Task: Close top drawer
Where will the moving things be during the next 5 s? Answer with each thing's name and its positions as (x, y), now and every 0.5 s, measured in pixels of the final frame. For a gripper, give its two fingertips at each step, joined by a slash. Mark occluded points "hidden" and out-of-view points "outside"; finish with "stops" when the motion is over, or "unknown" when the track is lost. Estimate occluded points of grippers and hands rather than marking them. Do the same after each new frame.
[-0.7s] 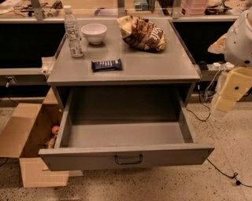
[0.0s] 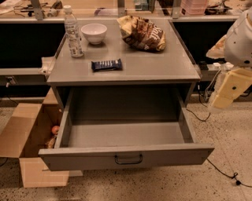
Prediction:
robot gripper with yellow fingers: (207, 55)/(213, 110) (206, 58)/(212, 116) (205, 62)/(210, 122) (195, 81)/(200, 140) (190, 118)/(193, 147) (189, 143)/(189, 149) (189, 143)/(190, 149) (188, 149)/(189, 154) (185, 156)/(186, 161) (180, 160)/(181, 165) (174, 156)/(175, 161)

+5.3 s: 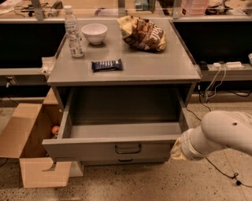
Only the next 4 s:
grey drawer with black handle: (126, 118) (125, 111) (125, 110) (125, 107) (125, 100) (125, 97) (124, 96) (124, 94) (124, 87)
robot gripper with yellow fingers: (171, 152)/(172, 157) (170, 146)/(171, 151) (170, 146)/(171, 151) (170, 140)/(172, 157) (172, 125)/(177, 171) (171, 129)/(174, 161) (170, 132)/(171, 146) (169, 125)/(171, 138) (170, 106)/(174, 147)

